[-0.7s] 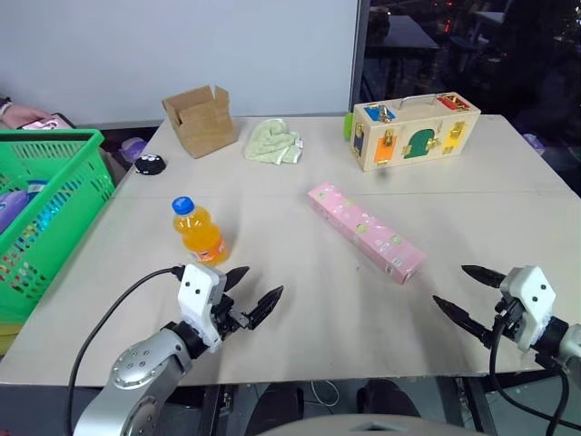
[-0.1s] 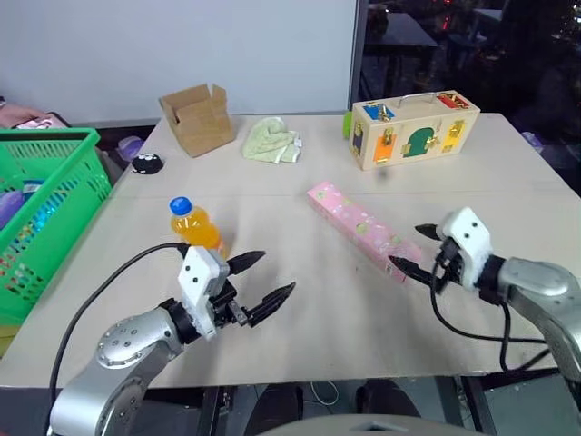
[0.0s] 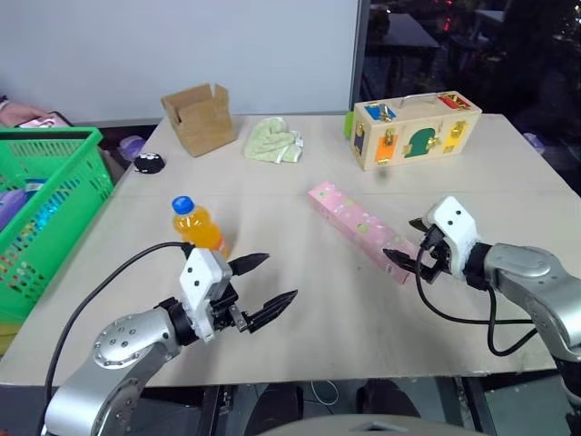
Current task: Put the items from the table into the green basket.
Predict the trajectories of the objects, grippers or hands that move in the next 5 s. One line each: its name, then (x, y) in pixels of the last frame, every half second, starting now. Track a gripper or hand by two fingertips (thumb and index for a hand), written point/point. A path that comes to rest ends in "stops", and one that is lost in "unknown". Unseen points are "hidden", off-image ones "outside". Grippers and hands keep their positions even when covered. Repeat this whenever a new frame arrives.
long pink box: (366, 233) (365, 232) (364, 231) (342, 222) (310, 213) (276, 183) (116, 124) hidden hidden hidden hidden
orange soda bottle: (200, 233) (199, 233) (197, 233) (189, 235) (181, 237) (182, 236) (196, 231) (213, 222) (210, 223) (201, 228) (197, 229)
left gripper: (270, 255)/(298, 291) (275, 248)/(303, 281) (280, 240)/(308, 271) (297, 228)/(320, 241) (320, 214)/(334, 211) (299, 179)/(312, 173) (117, 132)/(130, 124) outside outside outside (168, 241)/(204, 256)
right gripper: (382, 250)/(409, 222) (374, 251)/(398, 226) (366, 253)/(387, 231) (350, 253)/(364, 240) (325, 259)/(336, 252) (324, 248)/(337, 224) (284, 221)/(298, 171) (234, 216)/(248, 156) (238, 223)/(251, 166) (281, 233)/(293, 182) (322, 245)/(335, 199)
person's hand: (49, 114)/(42, 121) (48, 114)/(41, 122) (47, 115)/(39, 122) (37, 119)/(30, 126) (27, 123)/(20, 129) (28, 120)/(21, 128) outside (84, 85)/(74, 94) (72, 93)/(62, 100) (59, 103)/(50, 110) (58, 109)/(49, 116)

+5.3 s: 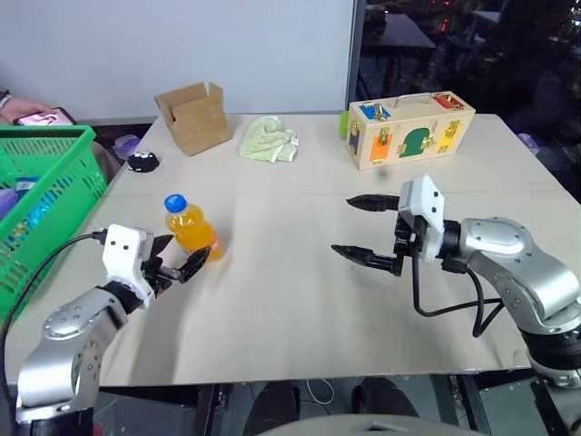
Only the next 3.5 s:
long pink box: hidden hidden hidden (4, 203) (7, 186) (3, 184) (9, 186) (2, 198)
orange soda bottle: (192, 229) (180, 219) (123, 179) hidden hidden (3, 236) (14, 247) (3, 277)
left gripper: (173, 235)/(211, 247) (164, 222)/(203, 225) (111, 182)/(153, 178) outside outside outside (2, 127)/(33, 123) (251, 183)/(287, 199)
right gripper: (330, 246)/(346, 201) (326, 247)/(340, 199) (283, 231)/(297, 177) (225, 211)/(242, 151) (237, 213)/(254, 156) (254, 211)/(273, 157) (263, 206)/(283, 154) (391, 204)/(426, 182)
person's hand: (55, 111)/(46, 118) (44, 112)/(36, 119) (48, 106)/(40, 113) (105, 84)/(95, 92) (109, 83)/(100, 91) (54, 96)/(45, 104) (71, 93)/(62, 100) (42, 111)/(33, 118)

